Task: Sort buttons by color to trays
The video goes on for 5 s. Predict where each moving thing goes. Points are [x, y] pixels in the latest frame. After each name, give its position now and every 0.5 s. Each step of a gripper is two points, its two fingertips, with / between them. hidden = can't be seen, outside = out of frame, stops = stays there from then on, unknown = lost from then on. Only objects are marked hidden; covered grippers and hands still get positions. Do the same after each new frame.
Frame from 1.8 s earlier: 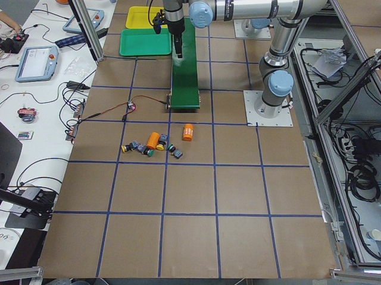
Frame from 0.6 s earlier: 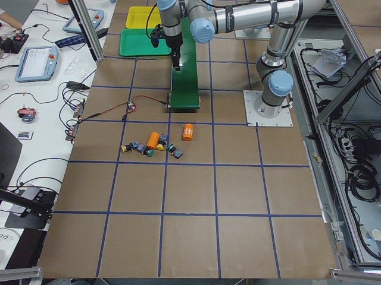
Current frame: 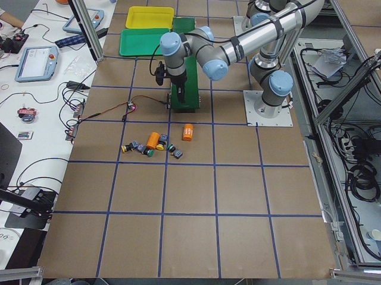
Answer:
orange cylinder with white print: [188, 132] [188, 132] [188, 132] [188, 132] [189, 132] [189, 131] [187, 124] [182, 109] [179, 97] [179, 94] [180, 92]
robot's left gripper: [184, 104]/[183, 90] [189, 127]/[189, 112] [187, 133]/[188, 119] [183, 136]/[186, 122] [184, 137]/[187, 123] [185, 138]/[188, 124] [183, 133]/[186, 120] [175, 118]/[176, 104] [176, 103]/[176, 90] [179, 102]/[179, 89] [178, 98]/[177, 84]

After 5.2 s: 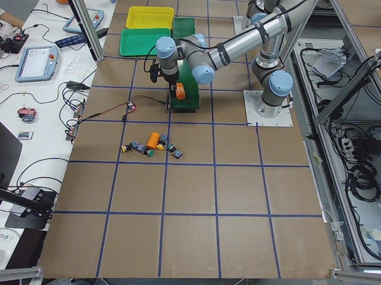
orange cylinder with white print: [180, 91] hidden hidden hidden hidden [183, 78] [183, 75] [183, 73] [183, 71] [183, 69] hidden
plain orange cylinder: [153, 140] [153, 140] [153, 140] [153, 140] [153, 140] [153, 140] [154, 140] [154, 140] [154, 140] [155, 137] [161, 125]
robot's left gripper: [175, 97]/[174, 83] [167, 112]/[169, 97] [158, 131]/[164, 117] [155, 147]/[164, 134] [155, 147]/[163, 133] [155, 147]/[161, 133] [154, 147]/[160, 133] [151, 146]/[158, 132] [148, 147]/[155, 133] [149, 145]/[156, 132] [155, 137]/[160, 124]

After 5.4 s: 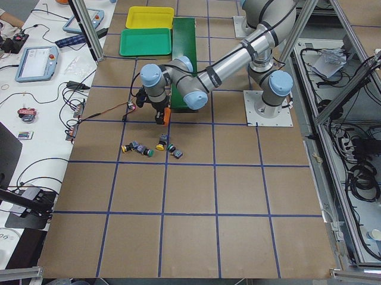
orange cylinder with white print: hidden hidden [184, 60] [183, 58] [183, 56] [183, 53] [183, 51] [183, 49] [183, 47] [183, 45] [183, 43]
plain orange cylinder: [166, 116] [175, 103] [184, 90] [183, 88] [183, 86] [183, 84] [183, 81] [183, 79] [183, 76] [183, 74] [183, 71]
robot's left gripper: [164, 122]/[166, 108] [179, 102]/[177, 89] [184, 96]/[182, 84] [181, 93]/[179, 80] [170, 100]/[170, 86] [162, 126]/[168, 112] [158, 142]/[168, 130] [158, 147]/[167, 134] [160, 150]/[168, 137] stops

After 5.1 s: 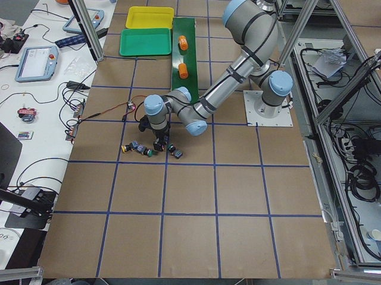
orange cylinder with white print: [183, 43] [183, 41] [183, 38] [183, 36] [183, 35] [183, 33] [183, 31] [183, 29] [183, 27] [183, 26] [183, 24]
plain orange cylinder: [183, 71] [183, 69] [183, 66] [183, 64] [183, 62] [183, 59] [183, 57] [183, 55] [183, 53] [183, 51] [183, 49]
yellow push button: [162, 142] [166, 126] [171, 109] [175, 93] [179, 92] [182, 90] [182, 87] [182, 84] [182, 81] [182, 79] [182, 77]
green push button: [175, 151] [175, 151] [175, 151] [175, 151] [175, 151] [175, 151] [175, 151] [175, 151] [175, 151] [175, 151] [176, 143]
robot's left gripper: [161, 149]/[167, 136] [164, 143]/[168, 132] [170, 119]/[171, 107] [178, 99]/[177, 88] [184, 96]/[183, 85] [182, 94]/[181, 81] [175, 100]/[175, 86] [174, 131]/[179, 116] [172, 150]/[182, 137] [171, 158]/[181, 146] [176, 155]/[180, 149]

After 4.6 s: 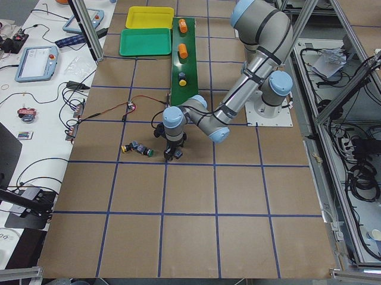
orange cylinder with white print: [183, 26] [183, 24] [183, 22] [183, 21] [183, 19] [183, 17] [183, 16] [183, 14] [184, 13] [184, 12] [188, 12]
plain orange cylinder: [183, 51] [183, 49] [183, 47] hidden hidden hidden hidden hidden hidden [183, 34] [183, 32]
yellow push button: [182, 79] [182, 77] [182, 75] [182, 73] [182, 70] [182, 68] [182, 66] [182, 63] [182, 62] [182, 60] [182, 57]
green push button: [175, 151] [176, 142] [177, 131] [177, 106] [178, 85] [178, 84] [179, 83] [179, 80] [179, 78] [179, 76] [179, 73]
robot's left gripper: [171, 158]/[181, 146] [176, 154]/[180, 148] [176, 134]/[179, 127] [175, 102]/[175, 96] [180, 90]/[179, 84] [182, 91]/[181, 82] [174, 90]/[172, 77] [147, 104]/[148, 90] [142, 136]/[141, 121] [136, 146]/[135, 131] [130, 152]/[130, 138]

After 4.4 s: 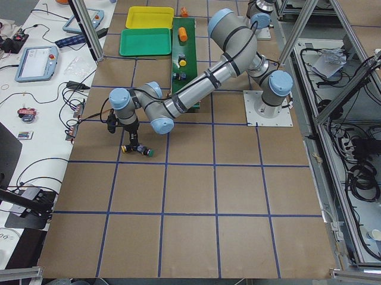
orange cylinder with white print: [184, 12] [187, 12] [191, 12] [193, 11] [194, 9] [194, 11] stops
plain orange cylinder: [183, 34] [183, 32] [183, 30] [183, 28] [183, 27] [183, 25] [183, 24] hidden hidden hidden hidden
yellow push button: [182, 60] [182, 58] [182, 56] [182, 54] [182, 51] hidden hidden hidden hidden hidden [179, 34]
green push button: [179, 76] [179, 74] [179, 71] hidden hidden hidden hidden hidden hidden hidden [179, 54]
yellow push button: [130, 147] [130, 147] [131, 146] [145, 130] [158, 114] [171, 100] [179, 92] [182, 90] hidden hidden hidden
robot's left gripper: [138, 144]/[137, 130] [130, 151]/[130, 136] [133, 154]/[132, 142] [137, 145]/[137, 138] [158, 122]/[157, 115] [177, 102]/[177, 96] [180, 97]/[180, 91] [184, 94]/[184, 87] [182, 91]/[182, 78] [168, 112]/[171, 97] [151, 139]/[160, 126]
robot's right gripper: outside outside outside [186, 5]/[197, 0] [182, 20]/[194, 17] [177, 30]/[190, 28] [174, 40]/[187, 38] [175, 44]/[187, 42] [178, 45]/[188, 42] [179, 43]/[185, 41] [172, 29]/[177, 28]

